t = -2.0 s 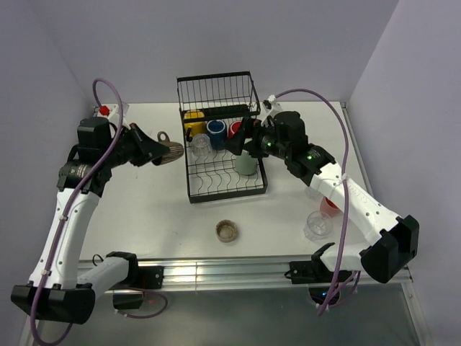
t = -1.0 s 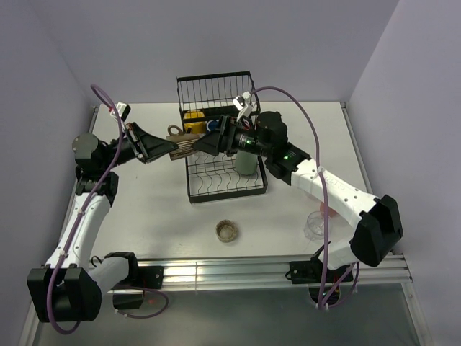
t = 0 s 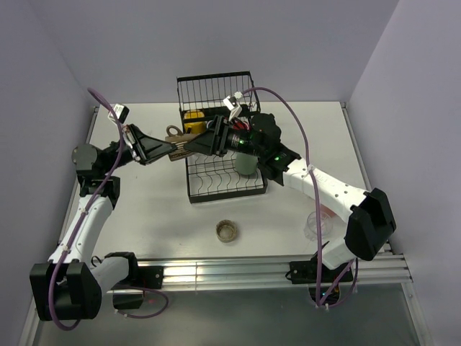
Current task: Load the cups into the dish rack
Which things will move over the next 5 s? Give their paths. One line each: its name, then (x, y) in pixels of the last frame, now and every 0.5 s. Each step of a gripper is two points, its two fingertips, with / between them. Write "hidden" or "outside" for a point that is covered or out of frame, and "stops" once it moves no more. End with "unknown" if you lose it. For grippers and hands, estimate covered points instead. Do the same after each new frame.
brown ribbed mug: (182, 146) (182, 147) (183, 149) (184, 151) (189, 153) (200, 142) (222, 148) (225, 163) stops
robot's left gripper: (176, 146)/(176, 146) (176, 147)/(176, 147) (177, 148)/(177, 148) (181, 152)/(180, 150) (178, 153)/(178, 150) (171, 149)/(172, 146) (165, 145)/(168, 142) (164, 149)/(168, 146) stops
robot's right gripper: (183, 146)/(190, 146) (182, 146)/(189, 147) (181, 147)/(187, 148) (182, 150)/(189, 151) (190, 150)/(199, 151) (201, 140)/(214, 140) (220, 147)/(237, 145) (220, 164)/(236, 160) (215, 159)/(231, 155) stops

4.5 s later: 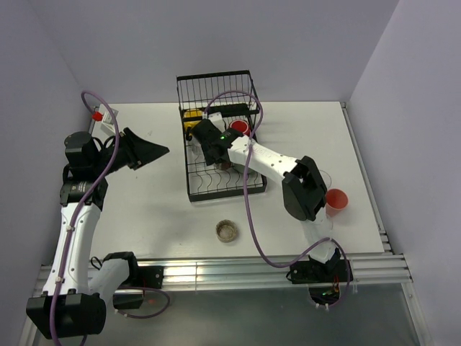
clear faceted tumbler: (318, 185) (318, 185) (318, 185) (318, 185) (318, 185) hidden (318, 185) (318, 185) (318, 185) (318, 181) (297, 166)
robot's left gripper: (163, 151)/(168, 149) (163, 151)/(167, 149) (163, 152)/(168, 150) (163, 152)/(168, 150) (163, 153)/(168, 150) (162, 155)/(167, 153) (159, 155)/(165, 153) (160, 159)/(166, 157) stops
robot's right gripper: (216, 159)/(231, 155) (216, 161)/(231, 157) (217, 165)/(232, 160) (217, 165)/(234, 161) (218, 167)/(237, 163) (218, 163)/(239, 160) (265, 159)/(288, 161) (302, 170)/(318, 176) (304, 173)/(318, 179) (310, 175)/(310, 175) (312, 150)/(312, 150)

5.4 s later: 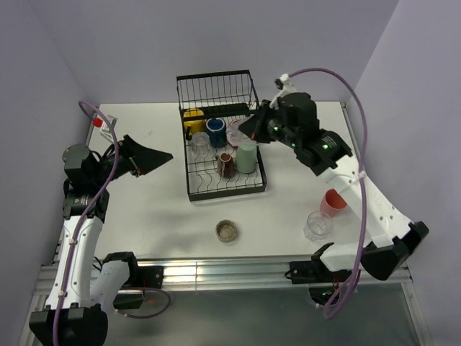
clear faceted tumbler: (242, 133) (216, 133) (191, 133) (173, 134) (169, 139) (171, 142) (169, 142) (190, 150) (199, 155) (201, 159) (202, 164)
robot's left gripper: (164, 156)/(171, 155) (164, 153)/(171, 152) (163, 143)/(169, 144) (165, 140)/(169, 143) (167, 140)/(169, 143) (169, 145)/(171, 146) (164, 145)/(170, 144) (177, 149)/(192, 147) (186, 158)/(205, 157) (190, 160)/(209, 161) (192, 161)/(211, 162)
robot's right gripper: (241, 127)/(241, 127) (194, 130)/(194, 130) (182, 127)/(182, 127) (175, 128)/(175, 128) (171, 134)/(171, 134) (169, 135)/(171, 137) (186, 129)/(194, 132) (242, 123)/(254, 128) (269, 129)/(282, 134) (275, 132)/(288, 138) (276, 136)/(289, 141)

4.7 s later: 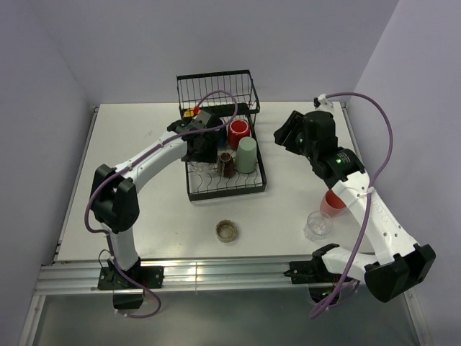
clear faceted tumbler: (202, 161) (201, 166) (201, 167) (201, 169) (200, 171) stops
robot's left gripper: (191, 161)/(210, 162) (192, 166)/(210, 168) (191, 168)/(209, 169) (192, 169)/(210, 170) (190, 170)/(210, 172) (189, 171)/(210, 173) (187, 168)/(210, 170) (185, 159)/(210, 159) (176, 151)/(202, 149) (170, 161)/(195, 160) (172, 166)/(197, 165)
robot's right gripper: (276, 133)/(289, 138) (276, 136)/(289, 141) (276, 137)/(289, 143) (276, 138)/(288, 143) (275, 138)/(288, 144) (274, 138)/(288, 144) (273, 138)/(289, 144) (279, 144)/(295, 150) (290, 164)/(308, 171) (293, 193)/(311, 199) (304, 206)/(318, 214)

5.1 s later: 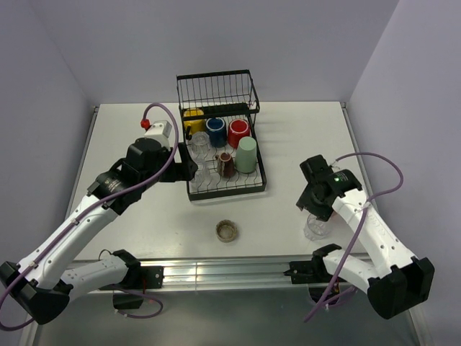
wide clear glass: (318, 226) (318, 226) (316, 225) (309, 212) (271, 170) (247, 145) (239, 139) (236, 141) (232, 142) (231, 144) (231, 149)
robot's left gripper: (172, 166)/(196, 166) (172, 166)/(196, 166) (172, 167)/(196, 167) (177, 167)/(200, 166) (202, 160)/(221, 159) (222, 143)/(233, 146) (229, 138)/(235, 145) (231, 140)/(233, 146) (229, 141)/(231, 147) (227, 146)/(232, 148) (215, 142)/(226, 143)
robot's right gripper: (304, 209)/(318, 217) (302, 216)/(313, 223) (305, 221)/(306, 221) (302, 209)/(303, 209) (274, 158)/(274, 159) (249, 138)/(250, 138) (240, 134)/(240, 134) (234, 135)/(234, 136) (231, 136)/(231, 136) (232, 140)/(236, 143) (265, 139)/(273, 144)

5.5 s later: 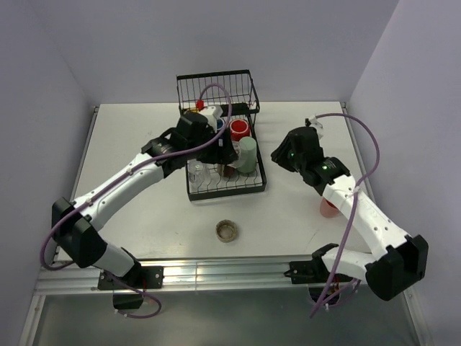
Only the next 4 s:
wide clear glass: (231, 154) (232, 160) (233, 164) (233, 167) (231, 169) (229, 170) stops
robot's left gripper: (219, 155)/(237, 157) (221, 165)/(240, 169) (223, 167)/(241, 171) (222, 169)/(241, 174) (218, 173)/(237, 178) (216, 174)/(234, 179) stops
robot's right gripper: (273, 154)/(280, 158) (269, 161)/(275, 164) (265, 165)/(272, 168) (264, 170)/(269, 173) (262, 174)/(267, 176) stops

